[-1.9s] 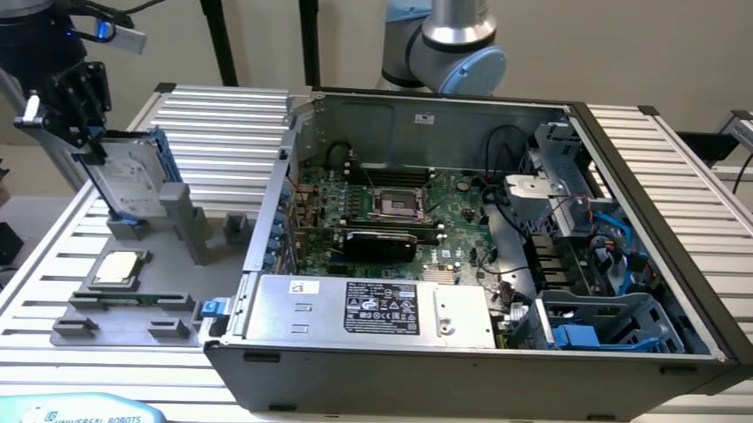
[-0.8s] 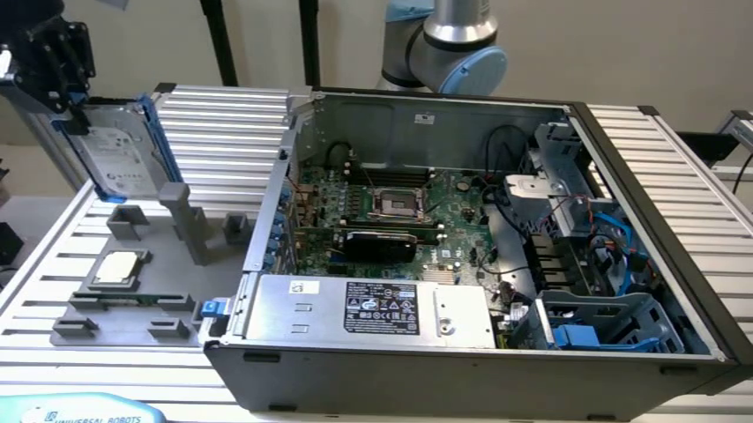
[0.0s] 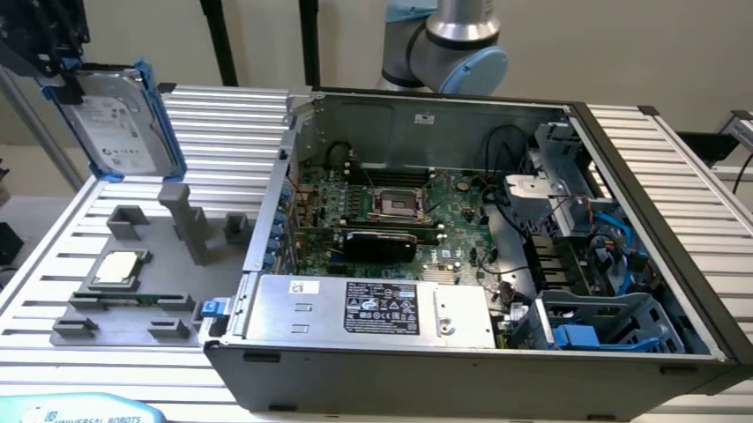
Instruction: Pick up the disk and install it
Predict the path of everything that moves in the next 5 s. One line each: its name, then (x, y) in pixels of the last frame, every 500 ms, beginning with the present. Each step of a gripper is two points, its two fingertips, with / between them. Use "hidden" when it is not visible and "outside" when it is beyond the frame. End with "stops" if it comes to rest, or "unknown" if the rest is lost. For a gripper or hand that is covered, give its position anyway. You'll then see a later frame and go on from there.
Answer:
hard disk in blue caddy: (120, 123) (128, 106) (140, 87) (155, 70) (172, 53) (191, 49) (211, 46) (230, 42) (252, 43) (278, 48) (299, 53)
gripper: (89, 89)/(79, 100) (100, 71)/(91, 82) (113, 51)/(104, 62) (126, 31)/(117, 41) (139, 9)/(130, 18) outside/(147, 1) outside outside/(195, 3) outside/(220, 6) (250, 0)/(245, 11) (274, 5)/(271, 15)

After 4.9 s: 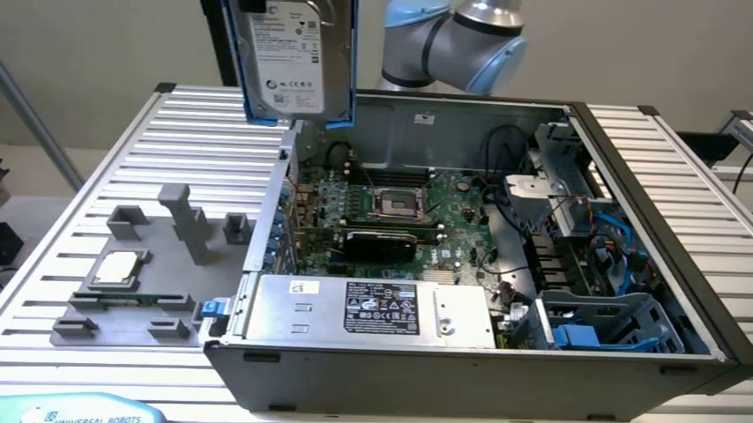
hard disk in blue caddy: (294, 52) (321, 56) (348, 61) (375, 65) (402, 70) (429, 75) (453, 81) (477, 87) (500, 96) (523, 106) (545, 117)
gripper: (269, 4)/(266, 15) (294, 9)/(292, 20) (320, 13)/(319, 25) (346, 18)/(346, 30) (374, 23)/(375, 35) (401, 28)/(404, 41) (425, 34)/(429, 48) (448, 42)/(454, 56) (472, 51)/(478, 65) (492, 61)/(501, 76) (513, 73)/(522, 89)

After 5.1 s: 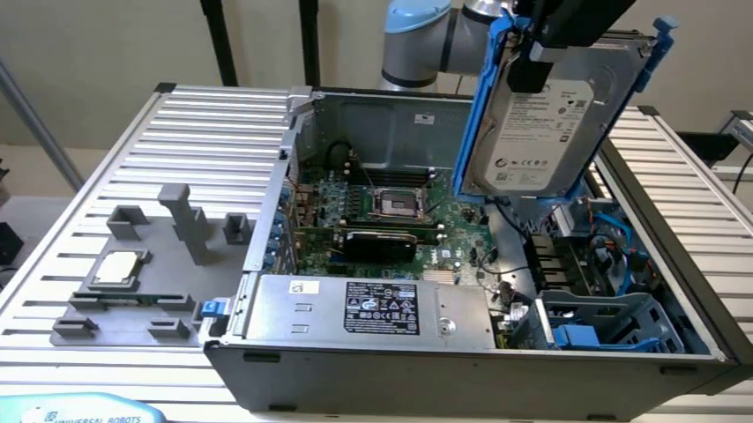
hard disk in blue caddy: (549, 119) (569, 133) (586, 146) (605, 162) (625, 180) (647, 200) (667, 214) (682, 222) (691, 224) stops
gripper: (517, 75)/(526, 92) (536, 88)/(547, 106) (554, 103)/(567, 122) (573, 118)/(587, 139) (593, 135)/(608, 158) (615, 152)/(633, 176) (643, 169)/(662, 194) (669, 175)/(688, 200) stops

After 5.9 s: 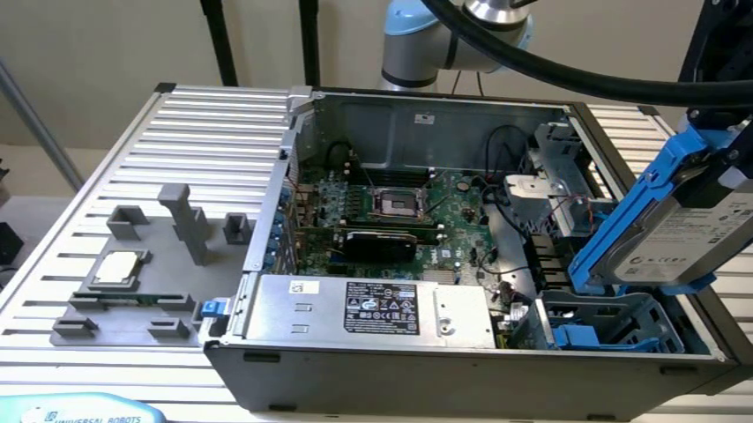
hard disk in blue caddy: (693, 224) (684, 233) (674, 241) (665, 250) (658, 256) (655, 258) (652, 260) (650, 262) (648, 265) (646, 267) (644, 270)
gripper: (672, 176)/(692, 201) (666, 184)/(684, 209) (651, 201)/(668, 225) (643, 210)/(659, 235) (642, 213)/(657, 238) (639, 215)/(654, 240) (636, 217)/(651, 242) (632, 219)/(646, 244) (637, 221)/(651, 245) (633, 225)/(647, 249) (630, 228)/(644, 252)

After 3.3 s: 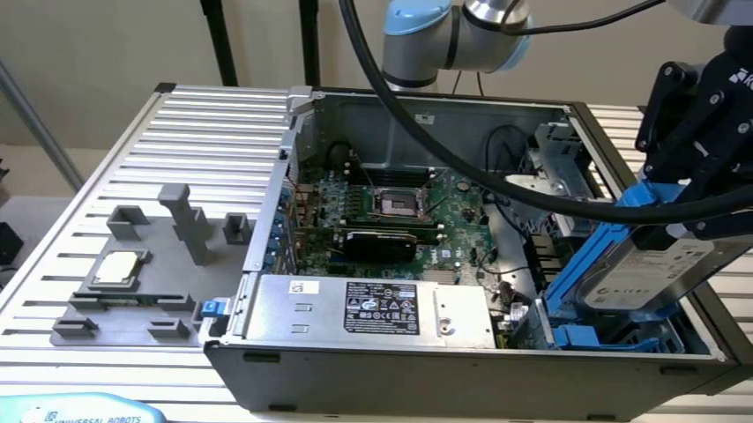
hard disk in blue caddy: (651, 261) (649, 264) (647, 266) (645, 269) (643, 272) (640, 275) (637, 278) (634, 281) (631, 283) (627, 286) (623, 290)
gripper: (634, 218)/(648, 243) (634, 220)/(648, 245) (635, 223)/(650, 248) (631, 227)/(645, 251) (629, 229)/(642, 254) (625, 233)/(638, 258) (621, 236)/(634, 260) (617, 238)/(630, 262) (613, 240)/(625, 263) (609, 242)/(621, 266) (604, 248)/(616, 271)

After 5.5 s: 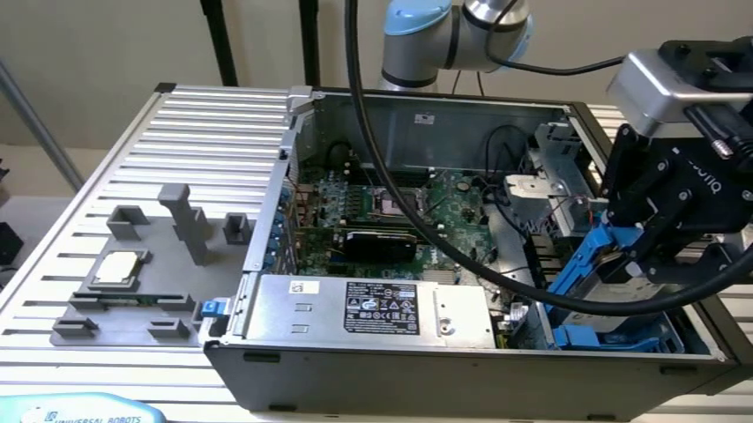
hard disk in blue caddy: (619, 294) (614, 300) (609, 305) (605, 309) (602, 312) (601, 313) (600, 314) (595, 322) (590, 330) (586, 336) (586, 336)
gripper: (599, 253)/(612, 276) (594, 259)/(606, 282) (590, 265)/(601, 288) (585, 270)/(597, 293) (582, 273)/(593, 296) (580, 274)/(592, 298) (579, 275)/(591, 298) (578, 270)/(594, 303) (581, 270)/(598, 303) (589, 269)/(606, 302) (590, 269)/(607, 302)

